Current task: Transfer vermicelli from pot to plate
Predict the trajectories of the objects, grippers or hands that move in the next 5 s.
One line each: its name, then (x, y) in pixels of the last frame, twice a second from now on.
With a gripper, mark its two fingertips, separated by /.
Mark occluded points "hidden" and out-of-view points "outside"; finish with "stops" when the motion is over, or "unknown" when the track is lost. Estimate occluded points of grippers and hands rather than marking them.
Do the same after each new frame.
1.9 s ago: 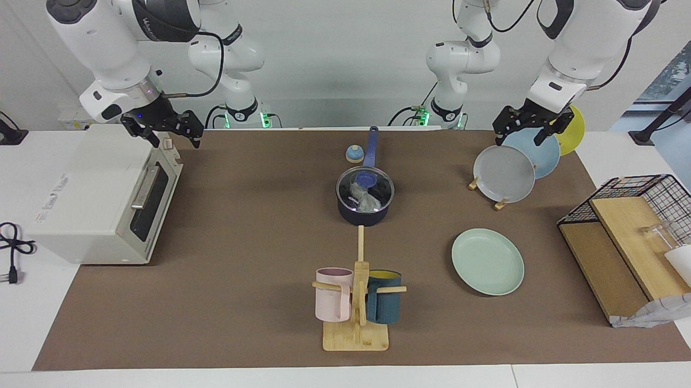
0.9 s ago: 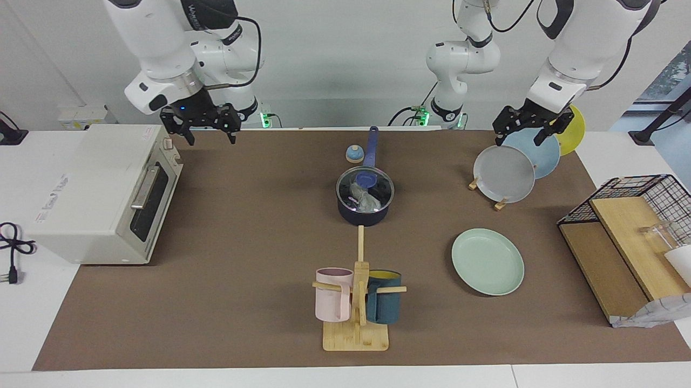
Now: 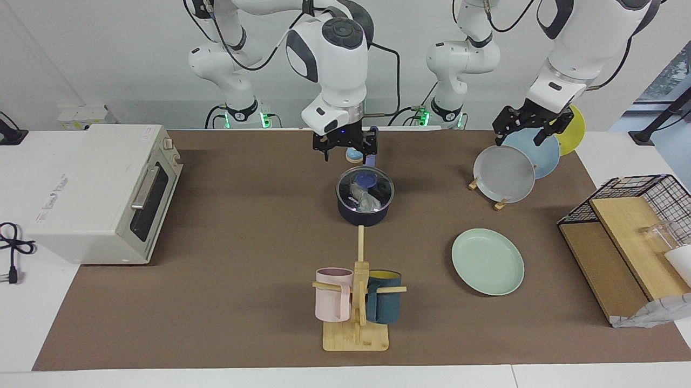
glass lid with blue knob: (365, 189) (365, 189) (365, 189) (365, 189) (365, 189) (365, 189) (361, 190) (323, 205) (277, 223) (246, 235) (239, 239)
robot's left gripper: (501, 143)/(537, 142) (501, 143)/(537, 142) (501, 143)/(537, 142) (501, 143)/(537, 142) (501, 143)/(537, 142) (501, 143)/(537, 142) (501, 143)/(537, 142) (500, 144)/(536, 143) (437, 159)/(471, 158) (358, 183)/(387, 184) (354, 196)/(382, 196)
robot's right gripper: (332, 161)/(365, 164) (349, 170)/(380, 171) (350, 178)/(380, 180) (353, 179)/(381, 180) (353, 181)/(377, 183) (355, 182)/(375, 183) (356, 181)/(377, 182) (322, 193)/(344, 192) (261, 216)/(285, 213) (227, 232)/(250, 228) (226, 234)/(247, 229)

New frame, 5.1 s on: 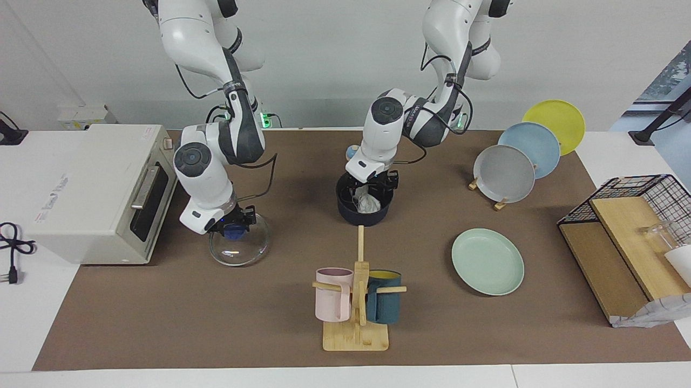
white vermicelli bundle: (365, 198) (365, 198) (367, 199) (376, 192) (433, 192) (482, 214) (484, 256) (487, 261) stops
robot's left gripper: (353, 198)/(381, 197) (352, 203)/(378, 203) (365, 205)/(371, 205) (384, 188)/(390, 187) (437, 189)/(443, 188) (495, 219)/(501, 218) (491, 260)/(496, 259) (492, 264)/(497, 263) (496, 265)/(503, 265) (509, 225)/(542, 225) (524, 155)/(559, 155)
robot's right gripper: (226, 234)/(248, 229) (227, 234)/(250, 229) (214, 224)/(247, 218) (187, 186)/(225, 181) (172, 148)/(212, 145) (173, 151)/(212, 149) (179, 162)/(218, 159) (170, 152)/(209, 150) (167, 151)/(206, 150) (157, 150)/(196, 150) (160, 150)/(199, 150)

